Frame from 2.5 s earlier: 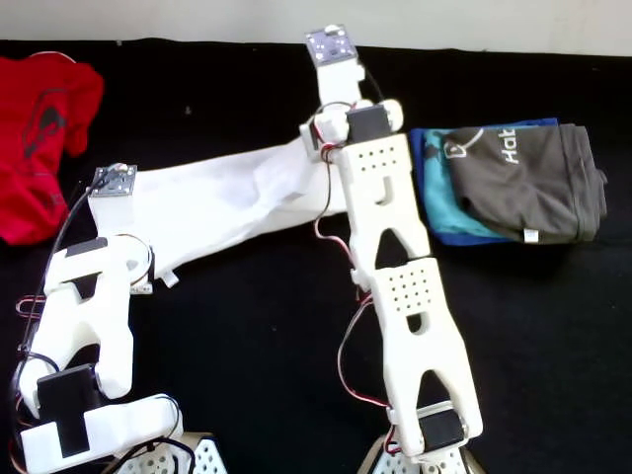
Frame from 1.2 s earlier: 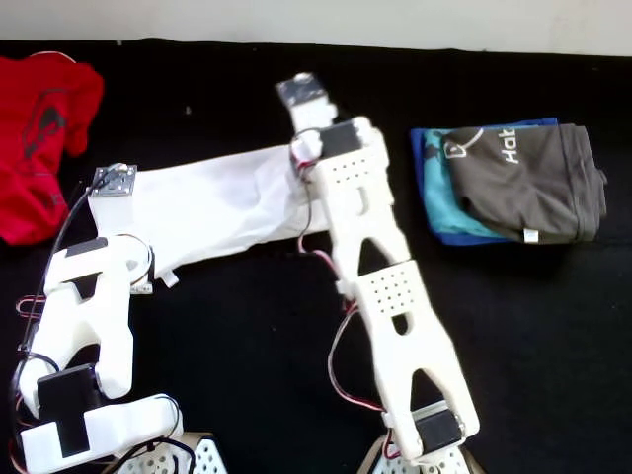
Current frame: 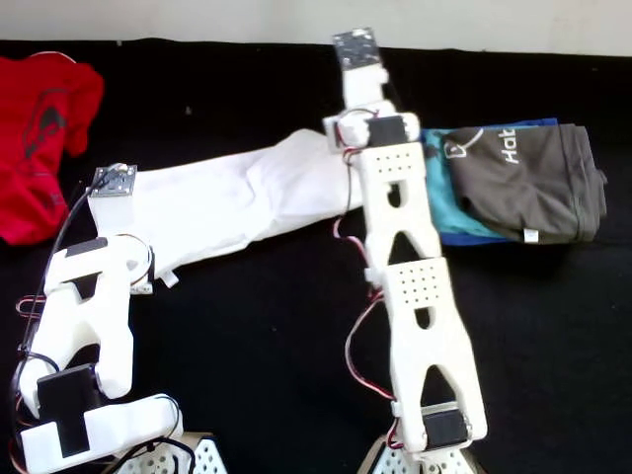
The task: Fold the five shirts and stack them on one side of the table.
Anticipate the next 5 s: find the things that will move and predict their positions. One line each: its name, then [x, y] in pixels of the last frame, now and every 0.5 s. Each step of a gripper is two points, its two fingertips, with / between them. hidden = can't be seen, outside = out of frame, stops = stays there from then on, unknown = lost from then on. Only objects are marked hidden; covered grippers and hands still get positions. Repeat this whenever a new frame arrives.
right gripper: [360, 158]/[373, 156] [383, 175]/[396, 173] [384, 158]/[404, 153] [355, 167]/[377, 161] [342, 181]/[366, 172] [353, 167]/[377, 159] [351, 178]/[375, 170] [353, 176]/[366, 171] [354, 160]/[365, 157] [352, 144]/[365, 139] [327, 162]/[350, 154]

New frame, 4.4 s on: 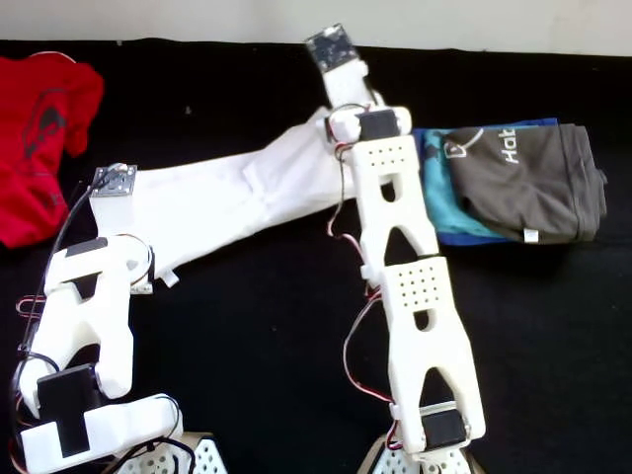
left gripper: [135, 247]/[123, 247] [135, 247]/[123, 247] [135, 247]/[123, 247] [135, 247]/[123, 247] [135, 247]/[123, 247] [135, 247]/[123, 247] [135, 247]/[123, 247] [135, 247]/[123, 247] [136, 247]/[124, 247] [137, 248]/[125, 248] [119, 249]/[97, 252]
right gripper: [354, 141]/[365, 137] [342, 156]/[365, 148] [270, 185]/[288, 178] [256, 204]/[270, 199] [260, 203]/[273, 197] [295, 194]/[308, 189] [302, 188]/[314, 184] [327, 162]/[340, 160] [357, 173]/[370, 172] [384, 248]/[397, 245] [399, 290]/[412, 288]

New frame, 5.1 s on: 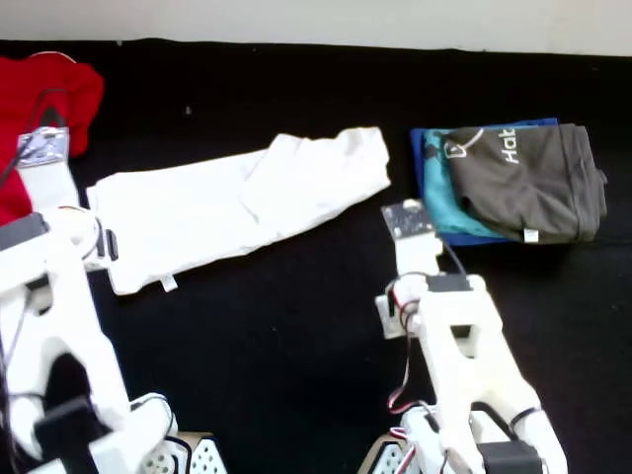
white shirt: [234, 202] [234, 202] [231, 203] [232, 201] [241, 197] [250, 192] [257, 192] [259, 194] [260, 194] stops
left gripper: [115, 249]/[91, 253] [133, 240]/[97, 245] [133, 239]/[109, 242] [153, 230]/[141, 231] [211, 206]/[200, 206] [270, 183]/[260, 182] [304, 172]/[284, 172] [289, 171]/[263, 171] [259, 184]/[243, 181] [288, 188]/[274, 184] [317, 191]/[305, 186]
right gripper: [402, 298]/[415, 296] [411, 312]/[424, 310] [422, 319]/[435, 318] [430, 322]/[442, 322] stops

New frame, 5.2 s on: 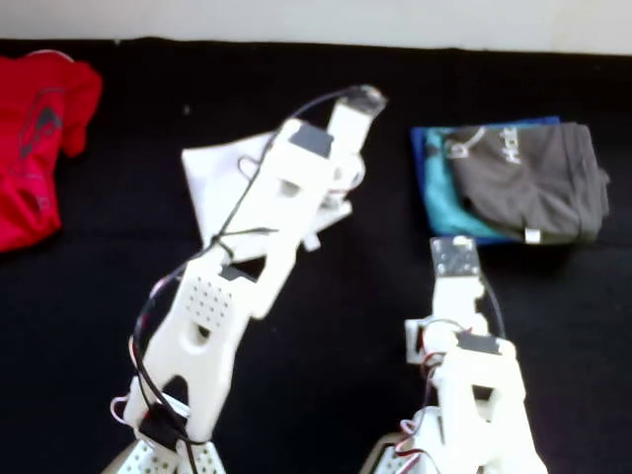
left gripper: [329, 193]/[317, 188] [292, 182]/[280, 178] [256, 171]/[244, 169] [219, 160]/[207, 159] [216, 159]/[204, 158] [215, 159]/[203, 158] [209, 156]/[197, 155] [198, 151]/[186, 151] [188, 146]/[176, 147] [204, 195]/[192, 196] [220, 227]/[209, 228]
right gripper: [430, 322]/[442, 322] [401, 284]/[413, 283] [372, 247]/[384, 245] [343, 209]/[355, 206] [361, 211]/[374, 209] [347, 212]/[360, 209] [340, 206]/[353, 203] [352, 188]/[365, 186] [364, 171]/[377, 169] [333, 149]/[345, 147] [319, 160]/[332, 157]

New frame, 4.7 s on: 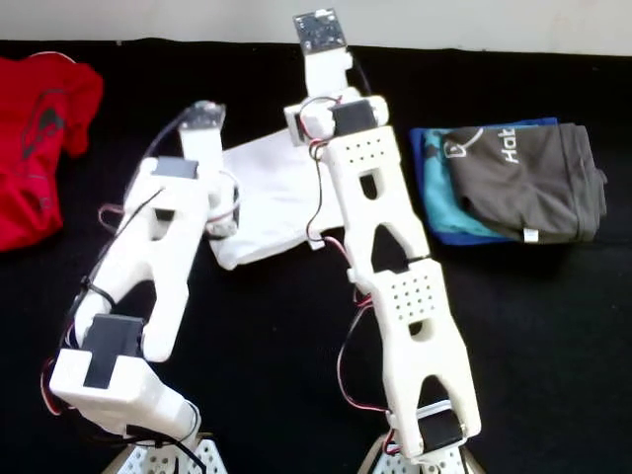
left gripper: [219, 218]/[207, 219] [221, 232]/[209, 233] [224, 237]/[212, 238] [227, 243]/[215, 243] [220, 238]/[208, 239] [212, 233]/[200, 235] [220, 240]/[208, 241] [215, 235]/[203, 237] [185, 235]/[173, 238] [167, 241]/[155, 245] [164, 244]/[152, 248]
right gripper: [320, 149]/[333, 146] [318, 168]/[331, 165] [317, 160]/[330, 158] [316, 153]/[329, 150] [325, 155]/[338, 152] [334, 156]/[347, 154] [323, 165]/[336, 162] [333, 158]/[348, 156] [316, 174]/[343, 173] [309, 179]/[339, 178] [310, 180]/[326, 179]

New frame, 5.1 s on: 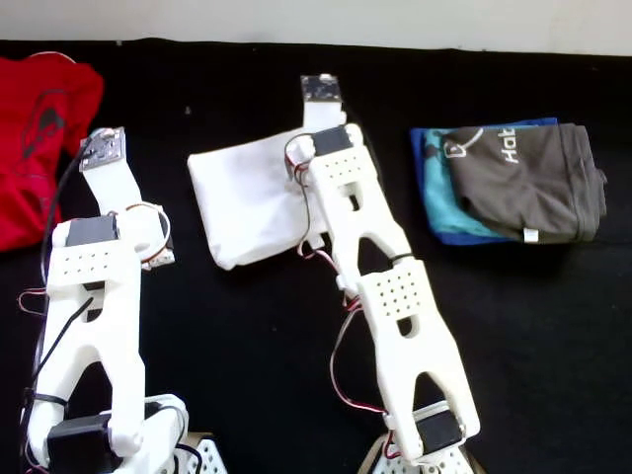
white shirt: [269, 196] [293, 199] [383, 165] [403, 155] [423, 145] [443, 135] [498, 166] [512, 177] [509, 178] [514, 179] [518, 180]
right gripper: [310, 181]/[323, 180] [342, 179]/[353, 178] [413, 136]/[424, 136] [433, 134]/[443, 135] [452, 132]/[463, 133] [472, 130]/[483, 131] [543, 141]/[554, 143] [567, 159]/[578, 160] [571, 156]/[590, 161] [579, 169]/[598, 175] [587, 182]/[606, 189]

